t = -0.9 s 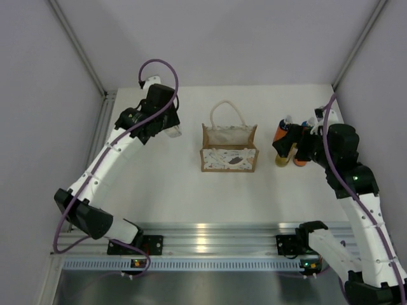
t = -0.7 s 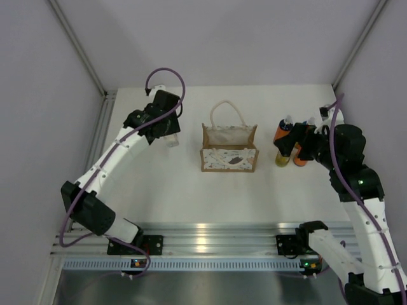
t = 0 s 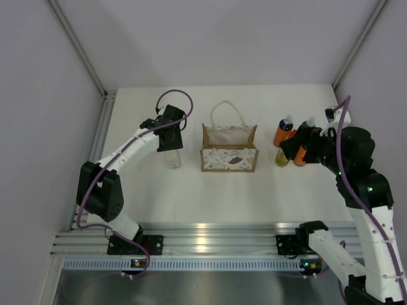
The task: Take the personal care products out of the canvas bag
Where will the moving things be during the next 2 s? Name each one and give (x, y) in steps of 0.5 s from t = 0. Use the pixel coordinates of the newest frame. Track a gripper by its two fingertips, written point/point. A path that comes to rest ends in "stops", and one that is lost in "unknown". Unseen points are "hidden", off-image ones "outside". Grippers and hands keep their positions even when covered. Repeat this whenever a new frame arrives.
robot's left gripper: (165, 149)/(176, 147) (163, 147)/(183, 143) (152, 129)/(176, 124) (121, 138)/(148, 131) (104, 159)/(131, 151)
robot's right gripper: (282, 142)/(305, 143) (283, 142)/(306, 143) (288, 139)/(313, 139) (299, 139)/(327, 139) (311, 153)/(342, 155)

